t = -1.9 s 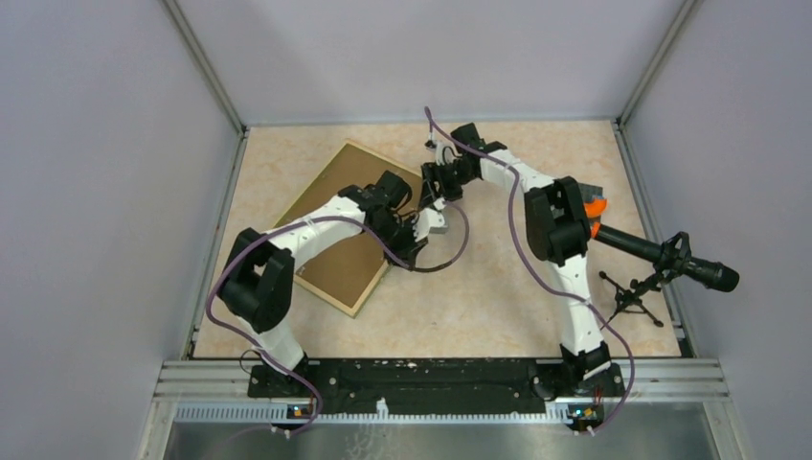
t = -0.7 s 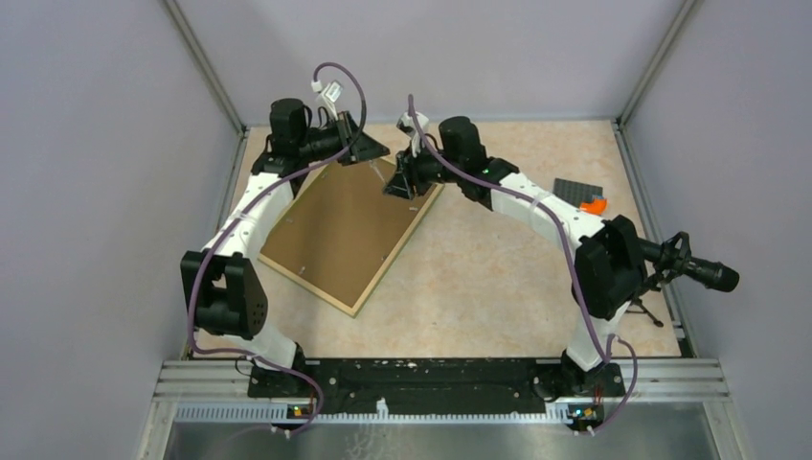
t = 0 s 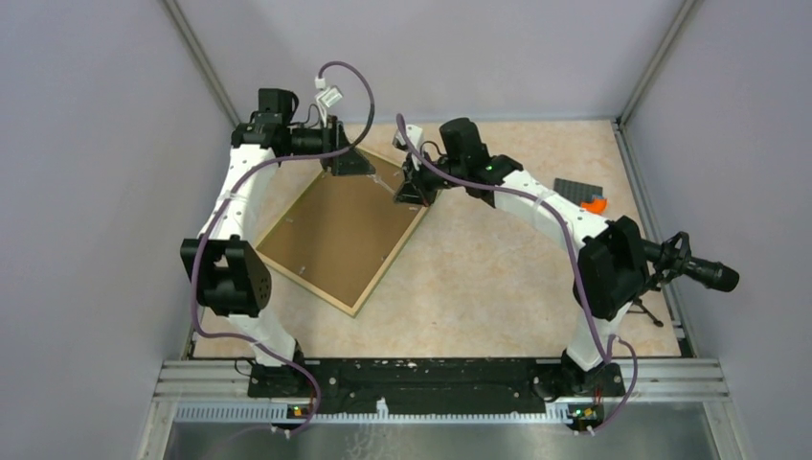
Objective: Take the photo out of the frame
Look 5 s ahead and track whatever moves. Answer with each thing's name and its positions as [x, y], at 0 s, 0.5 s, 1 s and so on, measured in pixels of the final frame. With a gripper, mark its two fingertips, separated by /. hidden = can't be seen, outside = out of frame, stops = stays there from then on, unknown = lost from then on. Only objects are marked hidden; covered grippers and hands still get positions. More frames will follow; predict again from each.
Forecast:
thin clear screwdriver: [378, 182] [369, 195] [360, 208] [351, 221] [350, 222] [356, 233] [371, 250] [380, 248] [390, 246] [396, 246] [397, 249]
robot's left gripper: [370, 163]/[375, 169] [385, 190]/[388, 194] [379, 194]/[380, 195] [354, 219]/[356, 220] [351, 217]/[352, 218] [353, 225]/[354, 226] [381, 256]/[382, 259] [403, 252]/[403, 254] stops
robot's right gripper: [394, 199]/[394, 199] [396, 209]/[396, 208] [396, 211]/[406, 194] [425, 221]/[444, 219] [411, 222]/[432, 223] [417, 220]/[425, 220] [434, 216]/[441, 216] stops

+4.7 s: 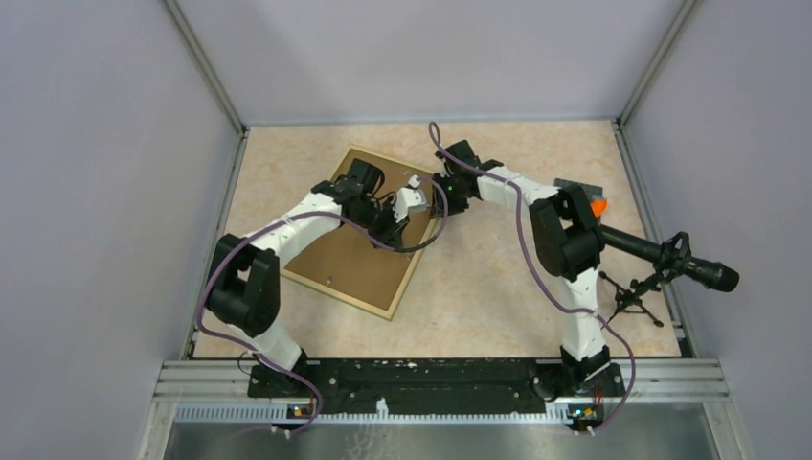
thin clear screwdriver: [397, 247] [397, 250] [400, 248] [397, 246] [390, 241] [374, 228] [370, 209] [385, 202] [396, 209] [411, 205] [469, 202]
robot's left gripper: [402, 244]/[403, 247] [404, 248]/[405, 251] [405, 246]/[406, 249] [400, 242]/[401, 244] [397, 241]/[398, 244] [373, 221]/[374, 223] [371, 209]/[373, 211] [385, 199]/[386, 200] [392, 205]/[393, 206] [394, 199]/[396, 201] [344, 158]/[361, 160]
robot's right gripper: [434, 217]/[441, 216] [434, 217]/[441, 216] [434, 217]/[441, 216] [434, 216]/[441, 216] [435, 216]/[442, 216] [441, 216]/[447, 215] [442, 211]/[458, 203] [414, 219]/[423, 198] [402, 222]/[407, 207] [401, 210]/[401, 209] [461, 197]/[461, 197]

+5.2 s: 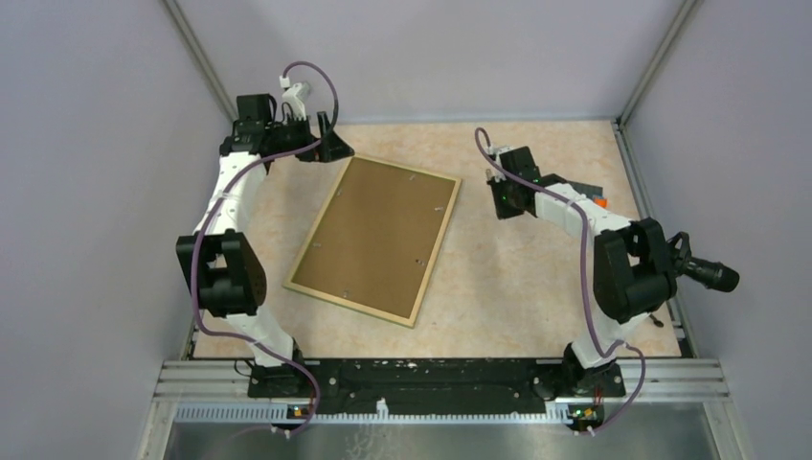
thin clear screwdriver: [496, 201] [523, 212] stops
robot's left gripper: [333, 150]/[353, 151] [330, 172]/[355, 179] [360, 216]/[380, 234] [402, 233]/[419, 259] [432, 238]/[449, 263] [434, 240]/[441, 256] [411, 268]/[410, 283] [413, 267]/[414, 283] [420, 268]/[420, 269] [431, 257]/[431, 257] [432, 245]/[432, 245]
robot's right gripper: [500, 212]/[500, 212] [531, 227]/[533, 227] [530, 227]/[542, 225] [505, 203]/[528, 197] [502, 175]/[535, 165] [505, 162]/[542, 153] [493, 178]/[528, 168] [483, 195]/[514, 188] [477, 207]/[506, 205] [462, 218]/[487, 226] [453, 215]/[473, 231]

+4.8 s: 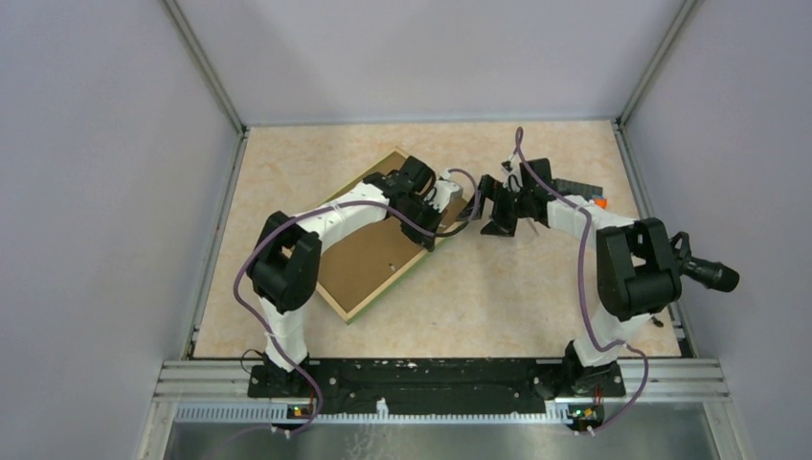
green wooden picture frame: [376, 231] [374, 227] [372, 224] [375, 219] [379, 212] [384, 204] [383, 194] [373, 183] [357, 165] [342, 147] [355, 182]
coastal landscape photo: hidden hidden hidden hidden hidden hidden hidden hidden hidden [339, 146] [356, 184]
brown backing board: [376, 231] [374, 227] [372, 224] [375, 219] [379, 212] [384, 204] [383, 194] [378, 189] hidden hidden hidden
robot's left gripper: [432, 248]/[432, 248] [432, 243]/[432, 243] [416, 227]/[429, 254] [406, 233]/[417, 265] [401, 236]/[405, 250] [399, 217]/[401, 224] [394, 190]/[396, 196] [374, 174]/[378, 181] [363, 161]/[368, 166] [345, 139]/[351, 144] [349, 142]/[354, 142]
robot's right gripper: [457, 218]/[480, 231] [450, 206]/[462, 223] [451, 213]/[453, 218] [452, 213]/[454, 218] [454, 214]/[456, 219] [449, 198]/[461, 226] [454, 171]/[464, 193] [461, 154]/[476, 171] [465, 158]/[484, 171] [462, 164]/[482, 177] [461, 170]/[481, 182]

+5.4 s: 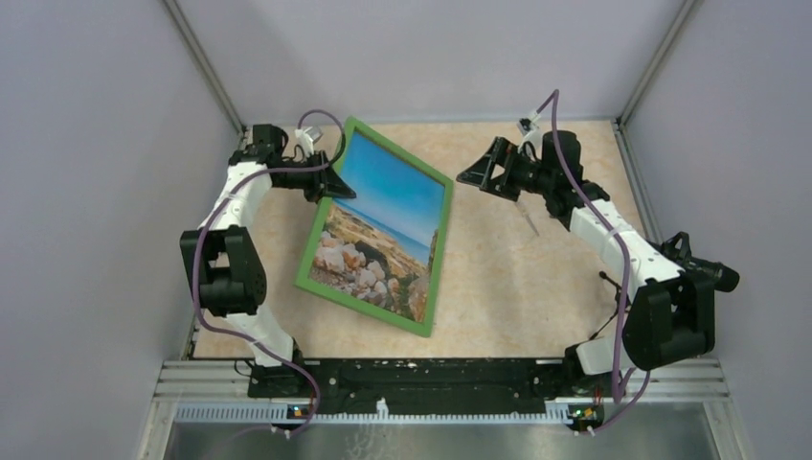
green wooden picture frame: [377, 229] [393, 248] [397, 250] [396, 250] [396, 250] [396, 250] [396, 250] [396, 250] [405, 249] [413, 247] [417, 247]
coastal landscape photo: [377, 229] [393, 248] [397, 250] [396, 250] [396, 250] [396, 250] [396, 250] [396, 250] [405, 250] [411, 249] [415, 249]
robot's left gripper: [354, 197]/[357, 194] [356, 231]/[357, 228] [352, 237]/[357, 231] [315, 237]/[339, 229] [288, 214]/[318, 220] [291, 210]/[322, 216] [310, 251]/[338, 247] [325, 252]/[350, 248] [354, 247]/[375, 244] [345, 245]/[368, 240] [337, 251]/[357, 249]
robot's right gripper: [458, 177]/[479, 186] [456, 200]/[478, 207] [456, 219]/[480, 223] [457, 226]/[482, 228] [459, 218]/[484, 214] [477, 194]/[507, 181] [476, 233]/[505, 225] [470, 239]/[498, 235] [462, 225]/[487, 222] [456, 207]/[479, 204] [470, 237]/[495, 231]

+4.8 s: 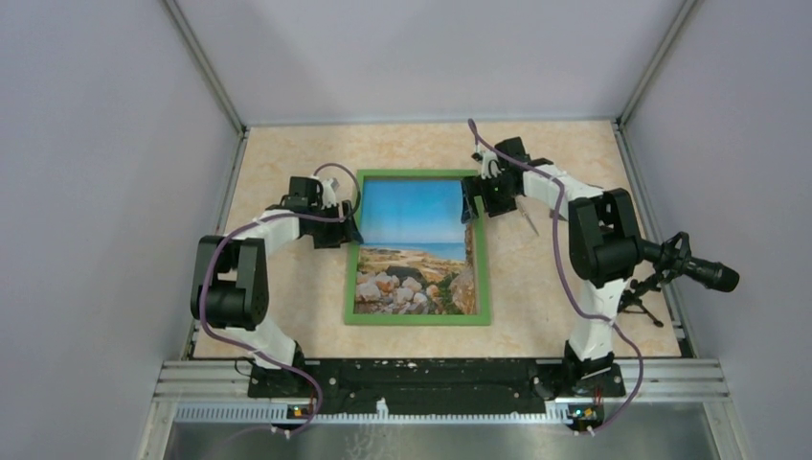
robot's left gripper: [341, 245]/[361, 240] [343, 256]/[362, 257] [348, 251]/[362, 252] [348, 250]/[364, 251] [353, 256]/[359, 256] [351, 248]/[357, 248] [352, 244]/[358, 244] [351, 233]/[360, 233] [344, 213]/[365, 238] [372, 288]/[368, 324] [378, 287]/[373, 322]
robot's right gripper: [463, 221]/[488, 215] [471, 241]/[496, 234] [472, 243]/[494, 239] [473, 245]/[490, 241] [478, 244]/[482, 244] [478, 232]/[483, 232] [478, 232]/[482, 231] [476, 225]/[481, 224] [468, 225]/[495, 221] stops

